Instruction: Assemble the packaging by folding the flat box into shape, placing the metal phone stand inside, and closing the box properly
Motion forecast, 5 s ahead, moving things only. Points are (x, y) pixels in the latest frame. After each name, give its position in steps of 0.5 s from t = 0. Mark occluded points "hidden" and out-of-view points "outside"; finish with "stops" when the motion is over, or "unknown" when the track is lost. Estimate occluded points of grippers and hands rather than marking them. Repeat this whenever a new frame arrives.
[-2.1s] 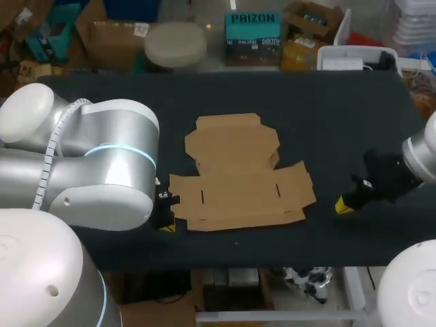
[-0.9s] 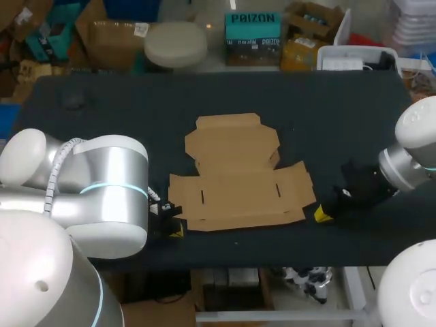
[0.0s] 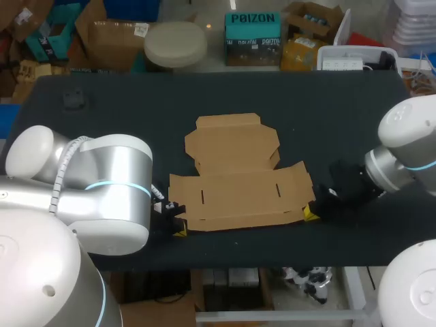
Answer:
robot's left gripper: (181, 230) (184, 230) (186, 228) (187, 226) (188, 222) (191, 219) (196, 220) (202, 218) (206, 218) (210, 218) (210, 222)
robot's right gripper: (309, 216) (307, 216) (306, 216) (304, 213) (300, 211) (298, 209) (297, 210) (296, 211) (292, 213) (289, 215) (284, 217)

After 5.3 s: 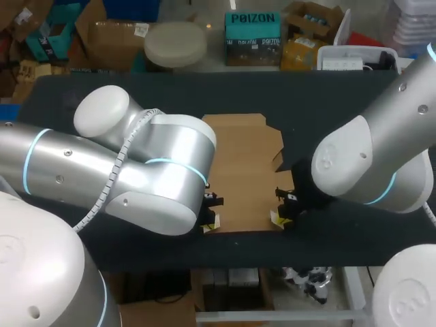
robot's left gripper: (209, 223) (210, 223) (211, 226) (213, 222) (209, 211) (196, 196) (184, 178) (174, 165) (166, 155) (167, 149) (158, 132)
robot's right gripper: (283, 219) (282, 223) (280, 224) (280, 219) (295, 205) (309, 186) (319, 168) (319, 153) (318, 147) (319, 144) (312, 143)

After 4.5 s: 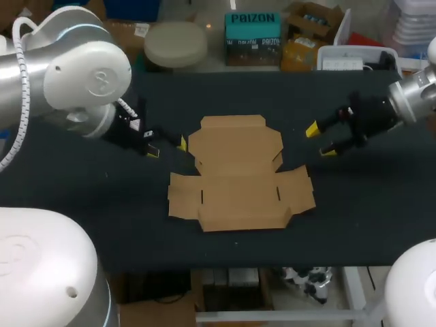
brown cardboard box: (239, 178) (239, 178) (239, 178) (239, 178) (239, 178) (239, 178) (238, 177) (237, 176) (238, 172) (238, 171) (239, 163)
robot's left gripper: (167, 149) (158, 132) (153, 126) (151, 123) (149, 124) (146, 125) (145, 125) (146, 128) (149, 126) (153, 127) (156, 119)
robot's right gripper: (319, 144) (312, 143) (303, 140) (294, 141) (288, 140) (281, 141) (276, 141) (274, 140) (277, 136) (276, 133) (281, 126)

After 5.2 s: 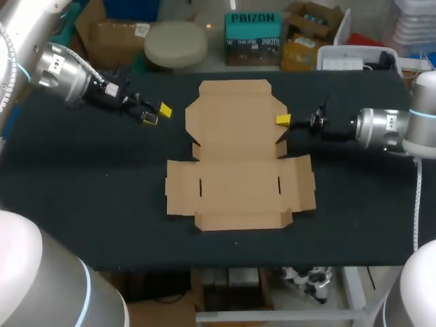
brown cardboard box: (239, 159) (238, 157) (234, 146) (233, 140) (231, 137) (227, 136) (224, 136) (223, 135) (221, 134) (220, 132) (220, 130)
robot's left gripper: (158, 116) (160, 115) (170, 113) (179, 107) (190, 99) (197, 100) (198, 100) (198, 100) (198, 101) (194, 99) (195, 96)
robot's right gripper: (281, 122) (280, 120) (279, 112) (277, 104) (275, 99) (270, 98) (267, 97) (267, 97) (267, 98) (278, 94) (303, 103)

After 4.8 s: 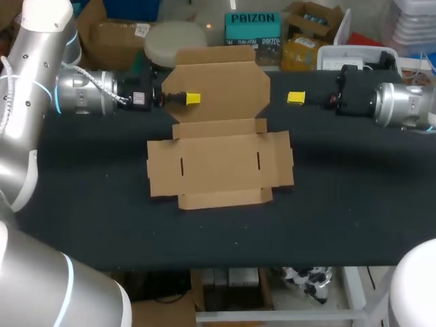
brown cardboard box: (219, 131) (221, 129) (223, 127) (224, 126) (228, 125) (232, 125) (233, 121) (235, 115) (234, 112) (232, 117) (230, 118)
robot's left gripper: (194, 97) (197, 95) (198, 94) (199, 92) (203, 92) (208, 92) (206, 88) (211, 85) (209, 83) (207, 89) (205, 88)
robot's right gripper: (293, 99) (312, 112) (314, 113) (320, 109) (336, 137) (343, 152) (336, 157) (340, 182) (333, 185) (330, 189) (326, 192)

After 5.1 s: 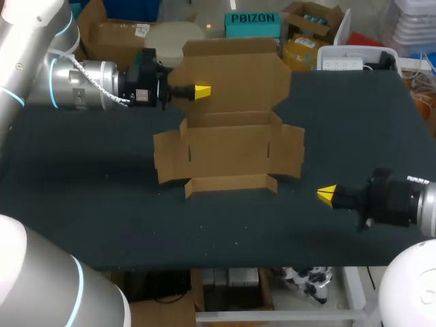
brown cardboard box: (230, 118) (231, 124) (229, 126) stops
robot's left gripper: (204, 89) (206, 96) (205, 100) stops
robot's right gripper: (325, 193) (315, 195) (304, 198) (296, 196) (270, 199) (252, 194) (237, 188) (227, 182) (227, 180) (230, 183) (231, 184)

